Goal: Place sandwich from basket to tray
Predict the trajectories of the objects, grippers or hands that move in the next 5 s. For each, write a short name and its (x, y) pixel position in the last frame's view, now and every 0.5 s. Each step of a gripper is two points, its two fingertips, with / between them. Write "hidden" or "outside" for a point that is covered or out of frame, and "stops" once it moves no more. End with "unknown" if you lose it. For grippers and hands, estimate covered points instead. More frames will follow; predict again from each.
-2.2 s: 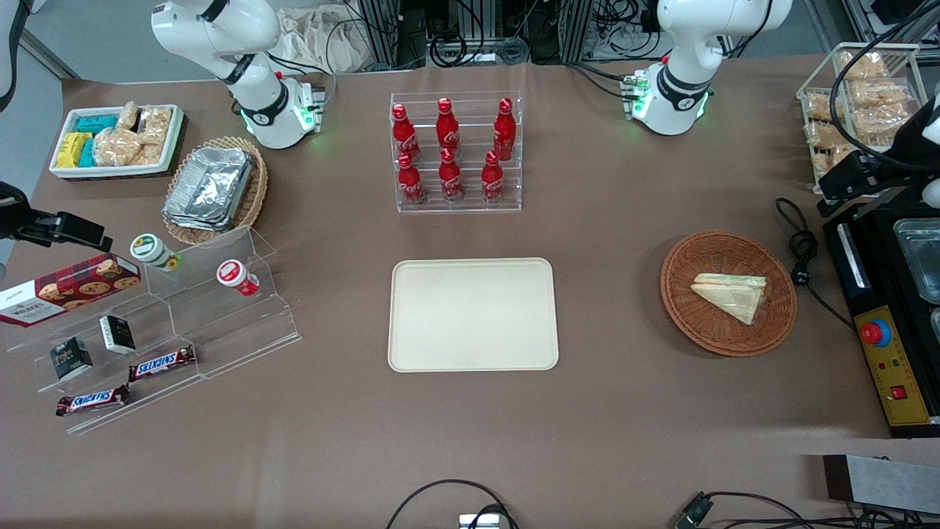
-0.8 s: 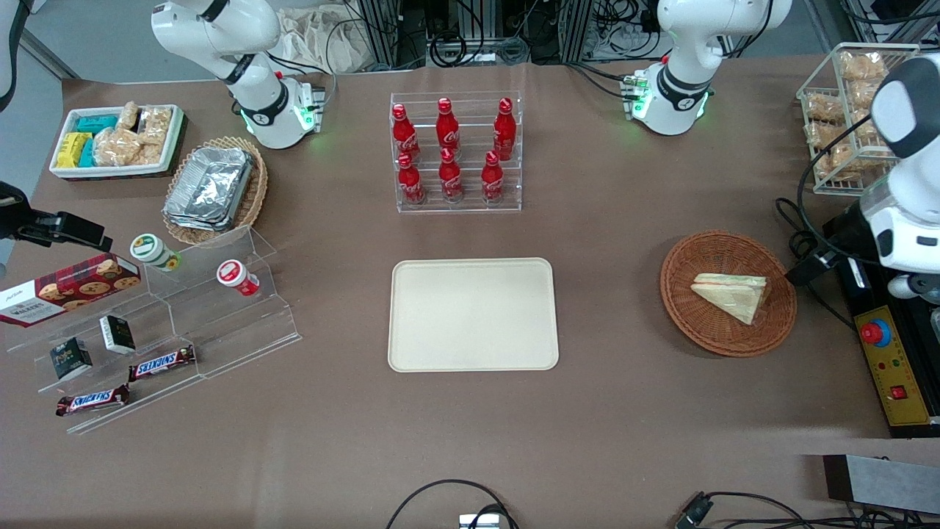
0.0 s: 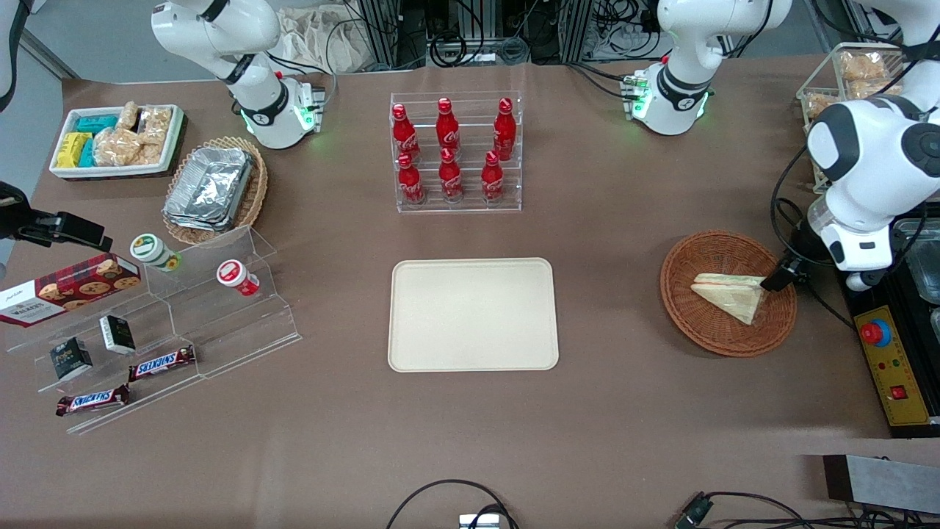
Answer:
wrapped triangular sandwich: (733, 295) (733, 295) (733, 295) (733, 295) (733, 295) (730, 292) (718, 283) (702, 275) (640, 293) (586, 307) (554, 310)
gripper: (766, 286)/(787, 255) (757, 301)/(776, 271) (752, 306)/(767, 276) (746, 308)/(761, 279) (747, 302)/(754, 288) (749, 299)/(754, 291) (762, 273)/(767, 267) (713, 281)/(722, 277) (644, 296)/(655, 294) (581, 300)/(591, 300) (535, 301)/(544, 302)

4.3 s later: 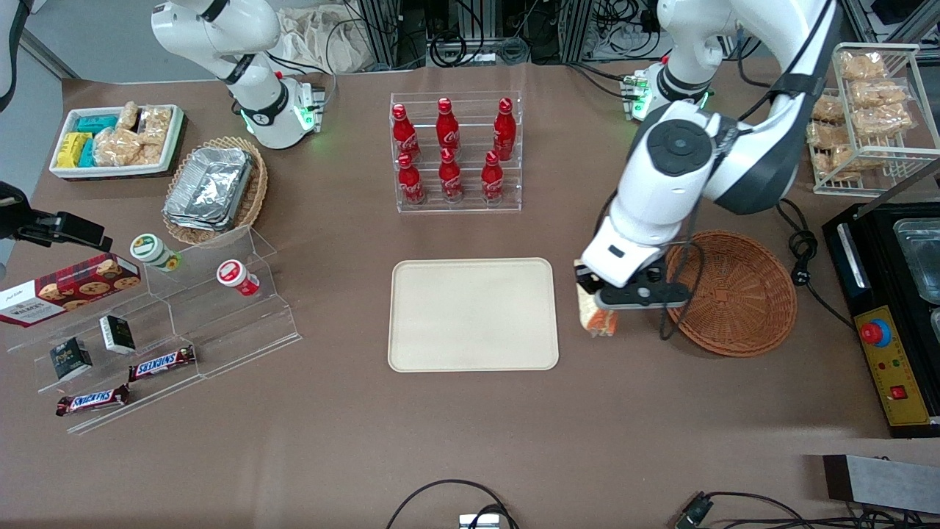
wrapped triangular sandwich: (596, 306) (564, 309) (531, 312) hidden hidden hidden hidden hidden hidden (519, 309) (519, 309)
gripper: (601, 300)/(612, 299) (544, 297)/(554, 298) (527, 314)/(536, 315) (518, 317)/(525, 317) (519, 317)/(525, 318) (515, 314)/(521, 314) (507, 314)/(528, 315) (499, 314)/(539, 316) (525, 335)/(569, 333) (631, 358)/(682, 349) (712, 348)/(768, 344)

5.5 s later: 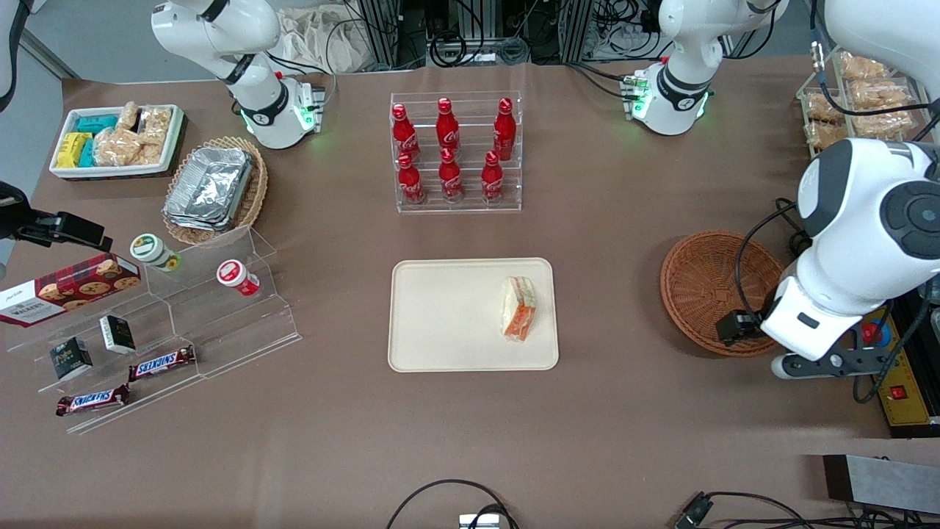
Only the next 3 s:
gripper: (728, 341)/(785, 336) (772, 329)/(831, 320) (818, 266)/(883, 265) (812, 220)/(879, 222) (803, 208)/(871, 212) (807, 208)/(875, 212) (813, 208)/(881, 210)

